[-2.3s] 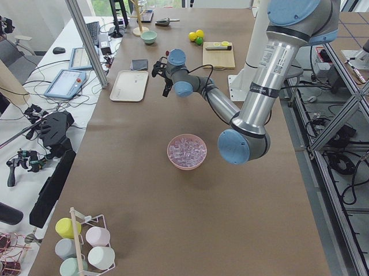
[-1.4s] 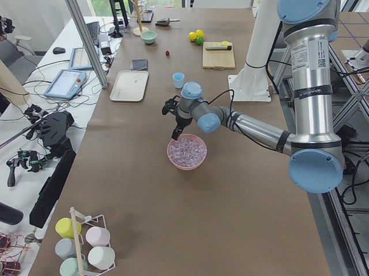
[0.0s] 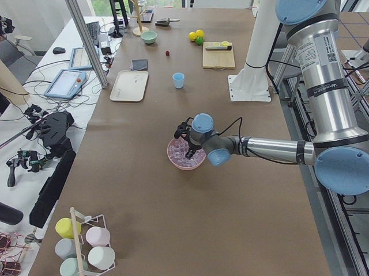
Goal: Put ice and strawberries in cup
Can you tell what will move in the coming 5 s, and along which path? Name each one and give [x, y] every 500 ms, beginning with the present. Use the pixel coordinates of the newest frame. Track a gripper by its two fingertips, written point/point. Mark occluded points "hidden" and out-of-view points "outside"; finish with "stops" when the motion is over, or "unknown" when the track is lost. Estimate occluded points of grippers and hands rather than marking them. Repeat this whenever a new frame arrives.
clear ice cube: [191, 156] [191, 156] [191, 156] [191, 156] [191, 156] [191, 157] [191, 157] [189, 154] [188, 150] [186, 147] hidden
robot's left gripper: [189, 157]/[195, 148] [190, 155]/[195, 147] [191, 155]/[196, 147] [192, 154]/[197, 147] [193, 154]/[197, 148] [194, 155]/[197, 149] [194, 156]/[197, 150] [195, 154]/[197, 151] [197, 150]/[199, 147] [188, 138]/[190, 135] [175, 116]/[177, 113]

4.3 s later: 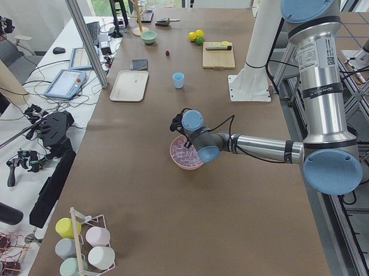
robot's left gripper: [192, 143]/[194, 139] [178, 124]/[180, 121] [171, 98]/[173, 95] [173, 82]/[174, 79] [174, 73]/[174, 70] [173, 71]/[173, 68] [172, 73]/[173, 70] [173, 76]/[174, 72] [174, 79]/[176, 69] [172, 88]/[176, 77] [165, 108]/[172, 97]

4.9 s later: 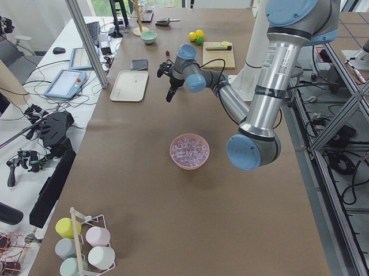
robot's left gripper: [168, 102]/[174, 91] [156, 138]/[166, 126] [161, 160]/[171, 145] [161, 164]/[172, 149] [158, 169]/[169, 155] [159, 171]/[170, 157] [160, 172]/[171, 158] [160, 173]/[171, 158] [160, 174]/[171, 160] [159, 178]/[171, 164] [159, 179]/[171, 165]
robot's right gripper: [192, 10]/[192, 6] [188, 9]/[188, 5] [177, 17]/[179, 13] [170, 37]/[173, 31] [167, 46]/[170, 40] [165, 52]/[169, 47] [165, 56]/[168, 50] [166, 57]/[169, 52] [167, 56]/[168, 54] stops

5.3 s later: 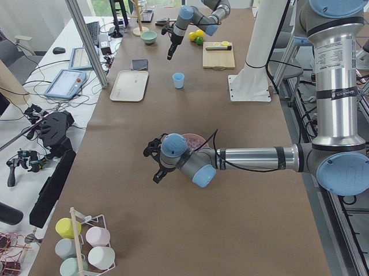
robot's left gripper: [159, 179]/[171, 165] [159, 178]/[171, 164] [158, 177]/[171, 164] [158, 178]/[171, 164] [163, 184]/[175, 169] [167, 195]/[178, 179] [158, 201]/[172, 184] [153, 206]/[170, 188] [163, 205]/[178, 187] [162, 212]/[177, 194] [163, 213]/[178, 195]
robot's right gripper: [170, 62]/[171, 60] [177, 72]/[178, 70] [177, 76]/[178, 74] [178, 77]/[181, 71] [177, 68]/[181, 62] [176, 54]/[178, 48] [173, 39]/[173, 32] [182, 19]/[180, 13] [193, 9]/[192, 3] [195, 6]/[196, 1] [196, 6]/[196, 1]

